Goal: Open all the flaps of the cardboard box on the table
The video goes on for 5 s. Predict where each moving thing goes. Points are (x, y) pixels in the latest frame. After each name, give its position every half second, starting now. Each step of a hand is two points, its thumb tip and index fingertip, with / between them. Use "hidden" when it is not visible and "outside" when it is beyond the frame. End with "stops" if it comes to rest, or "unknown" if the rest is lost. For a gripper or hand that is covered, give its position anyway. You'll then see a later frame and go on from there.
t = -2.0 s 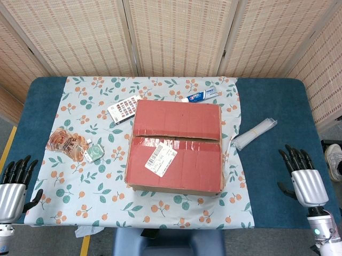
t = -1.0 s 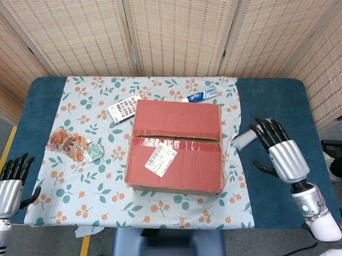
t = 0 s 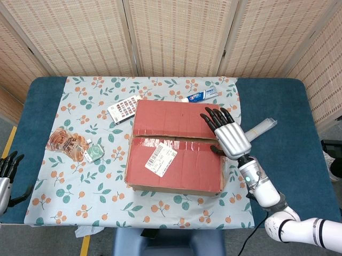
left robot hand: (32, 185)/(24, 155) (29, 184)/(19, 155) (25, 184)/(14, 154) (24, 183)/(13, 154) (22, 182)/(11, 154) (25, 182)/(14, 154) (27, 182)/(17, 154) (28, 182)/(19, 154) (28, 182)/(20, 154) stops
right robot hand: (211, 147)/(200, 114) (205, 137)/(195, 105) (203, 120)/(194, 83) (205, 98)/(200, 62) (205, 95)/(200, 59) (214, 117)/(209, 79) (216, 135)/(217, 105) (216, 146)/(212, 125) (209, 151)/(204, 134) (207, 154)/(204, 141) (211, 160)/(207, 144)

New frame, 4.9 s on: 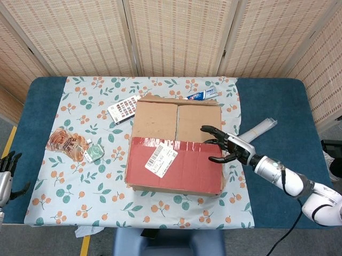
left robot hand: (30, 182)/(22, 154) (33, 182)/(25, 154) (34, 181)/(27, 153) (35, 181)/(27, 153) (37, 181)/(30, 153) (28, 179)/(24, 154) (24, 179)/(20, 154) (21, 179)/(17, 153) stops
right robot hand: (209, 158)/(204, 142) (219, 170)/(218, 150) (229, 201)/(212, 173) (231, 237)/(213, 204) (228, 216)/(213, 189) (188, 161)/(198, 157) (167, 153)/(174, 145) (158, 150)/(163, 141) (159, 150)/(165, 141) (167, 149)/(173, 141) (176, 145)/(182, 137)

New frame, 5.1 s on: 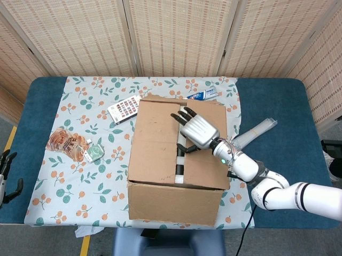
left robot hand: (21, 179)/(17, 153) (26, 179)/(23, 154) (32, 179)/(29, 154) (34, 179)/(33, 154) (44, 175)/(47, 151) (99, 162)/(109, 151) (148, 151)/(157, 152) (173, 146)/(180, 150) (180, 146)/(185, 149) (176, 146)/(181, 148) (174, 147)/(178, 148)
right robot hand: (177, 145)/(184, 137) (199, 137)/(206, 132) (229, 141)/(243, 140) (250, 154)/(257, 144) (277, 169)/(279, 145) (299, 174)/(302, 150) (320, 176)/(322, 152) outside outside outside outside

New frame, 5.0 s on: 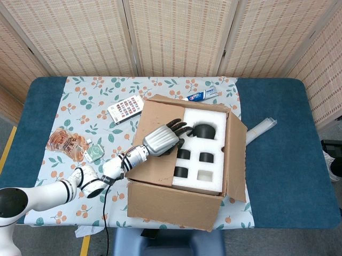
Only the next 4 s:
red and brown cardboard box: (182, 154) (182, 154) (180, 154) (179, 153) (179, 152) (177, 151) stops
left robot hand: (174, 147)/(178, 148) (174, 146)/(178, 147) (171, 146)/(177, 145) (168, 139)/(175, 134) (158, 129)/(165, 122) (147, 119)/(154, 111) (137, 112)/(143, 104) (119, 106)/(125, 96) (91, 110)/(99, 92)

